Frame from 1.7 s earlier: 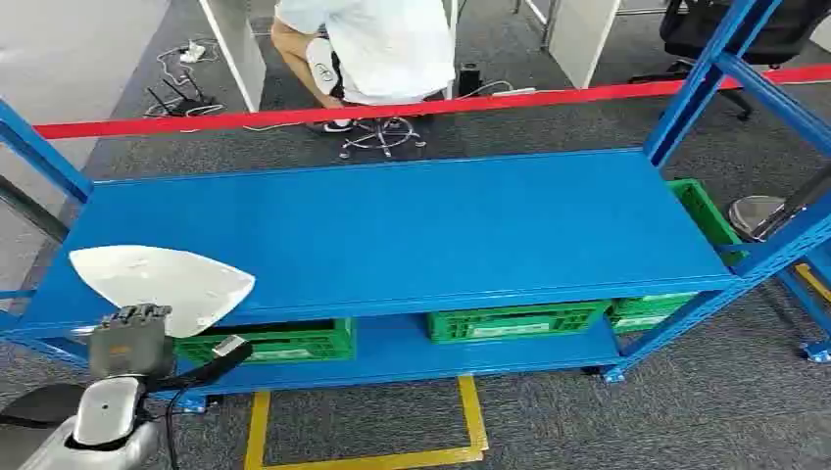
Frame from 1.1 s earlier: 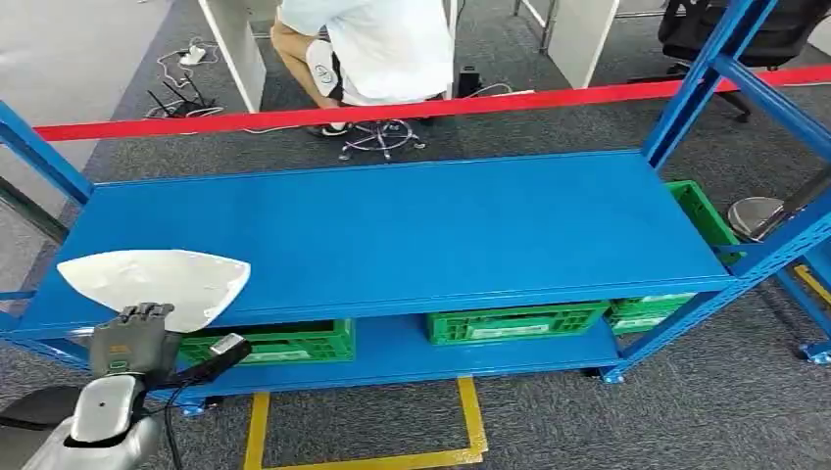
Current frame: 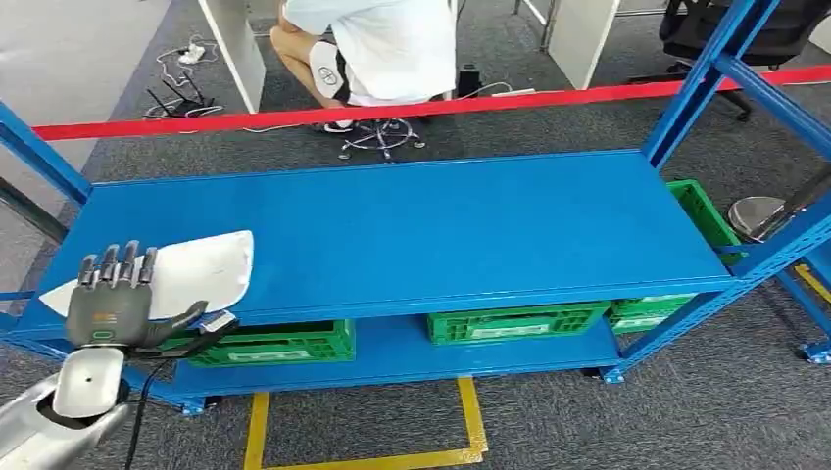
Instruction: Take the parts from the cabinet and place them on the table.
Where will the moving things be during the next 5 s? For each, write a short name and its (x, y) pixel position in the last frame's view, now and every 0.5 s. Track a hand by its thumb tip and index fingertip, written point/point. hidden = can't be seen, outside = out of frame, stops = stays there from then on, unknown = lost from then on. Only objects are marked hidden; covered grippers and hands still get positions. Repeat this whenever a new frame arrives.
white curved plastic cover: (158, 277) (158, 281) (158, 284) (157, 284) (156, 283) (156, 283) (157, 283) (156, 283) (154, 283) (132, 275) (117, 244)
left robot hand: (204, 305)/(152, 248) (217, 317)/(172, 258) (225, 327)/(187, 267) (214, 333)/(180, 272) (202, 339)/(174, 277) (212, 337)/(170, 279) (199, 348)/(176, 284) (179, 339)/(171, 296) (158, 325)/(165, 309) (138, 307)/(146, 293) (117, 277)/(129, 263)

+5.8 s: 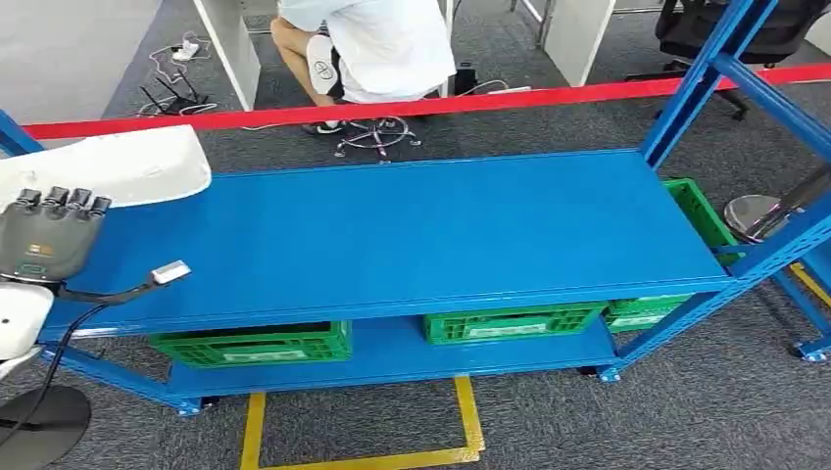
white curved plastic cover: (99, 173) (118, 193) (110, 204) (114, 206) (119, 204) (123, 200) (122, 199) (121, 199) (125, 195) (131, 196) (134, 198)
left robot hand: (84, 214)/(104, 200) (104, 232)/(125, 219) (101, 240)/(122, 229) (106, 242)/(127, 230) (112, 240)/(132, 228) (116, 236)/(137, 225) (115, 236)/(135, 225) (113, 236)/(134, 225) (117, 232)/(138, 221) (125, 233)/(146, 221) (129, 236)/(151, 224)

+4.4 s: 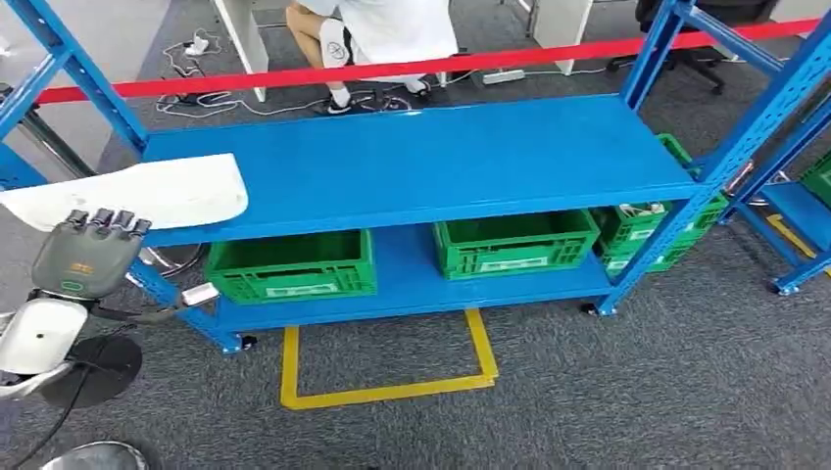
white curved plastic cover: (130, 196) (135, 197) (131, 202) (126, 206) (107, 208) (95, 207) (95, 206) (95, 205) (99, 204) (104, 203) (108, 203)
left robot hand: (123, 232)/(144, 221) (130, 235)/(152, 223) (127, 238)/(149, 227) (123, 242)/(145, 231) (103, 243)/(124, 232) (89, 242)/(110, 232) (88, 242)/(109, 231) (87, 241)/(108, 230) (90, 241)/(111, 230) stops

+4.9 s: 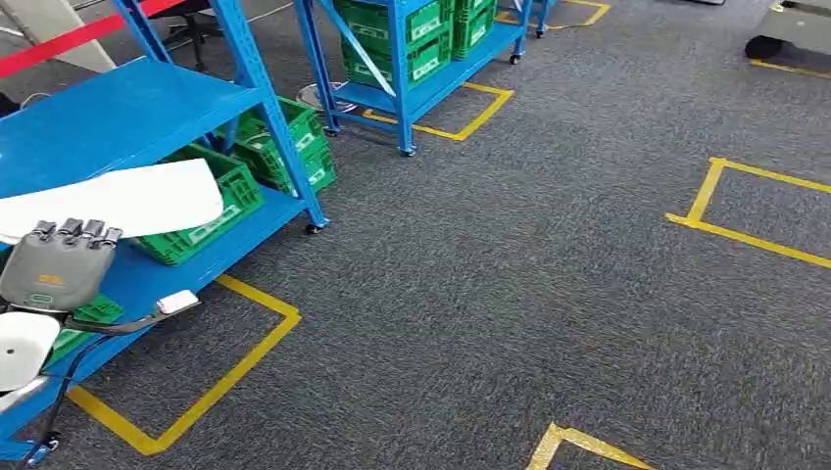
white curved plastic cover: (108, 203) (111, 203) (114, 204) (117, 208) (119, 203) (134, 209) (148, 216) (156, 212) (164, 208) (173, 204) (177, 207)
left robot hand: (95, 240)/(116, 230) (99, 240)/(120, 230) (104, 240)/(125, 230) (105, 243)/(126, 232) (110, 238)/(131, 227) (123, 243)/(144, 233) (136, 248)/(157, 239) (145, 243)/(165, 234) (153, 238)/(174, 229) (161, 234)/(182, 225) (164, 236)/(184, 227)

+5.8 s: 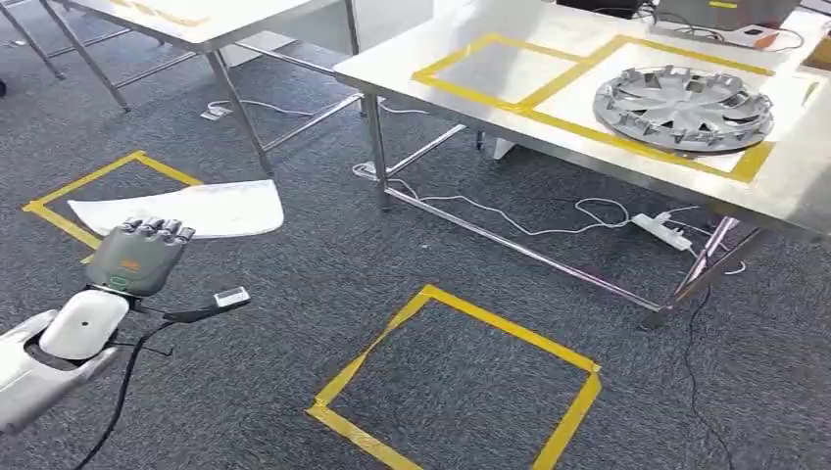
white curved plastic cover: (183, 213) (182, 212) (181, 212) (181, 212) (184, 212) (175, 203) (171, 208) (173, 205) (186, 208) (253, 214) (342, 219)
left robot hand: (168, 239)/(188, 230) (167, 239)/(188, 230) (167, 239)/(187, 230) (167, 239)/(188, 230) (170, 239)/(191, 230) (161, 232)/(182, 223) (156, 239)/(177, 230) (159, 235)/(180, 226) (170, 237)/(191, 229) (224, 241)/(245, 235) (295, 242)/(317, 234)

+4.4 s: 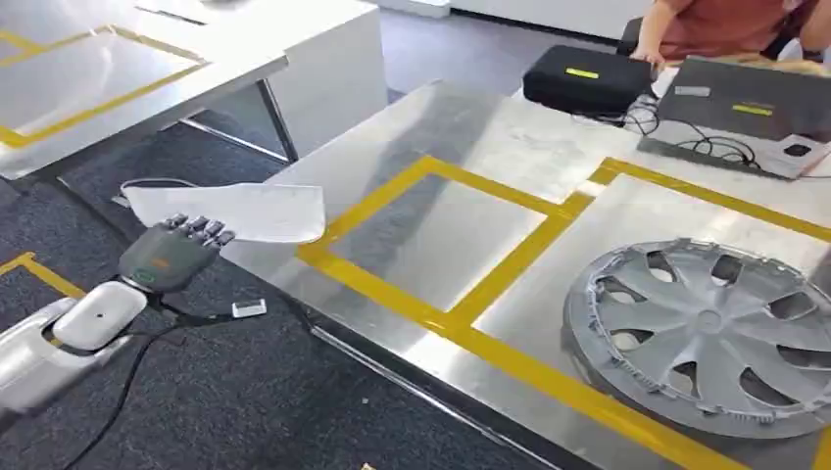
white curved plastic cover: (230, 213) (344, 218) (333, 220) (323, 223) (333, 230) (348, 238) (358, 243) (352, 240) (352, 244) (353, 250) (361, 253)
left robot hand: (206, 241)/(227, 235) (296, 241)/(318, 234) (288, 242)/(310, 235) (281, 243)/(303, 236) (289, 248)/(311, 242) (302, 254)/(324, 248) (313, 261)/(339, 251) (321, 273)/(363, 240) (291, 265)/(324, 216) (253, 252)/(269, 190) (180, 251)/(177, 182)

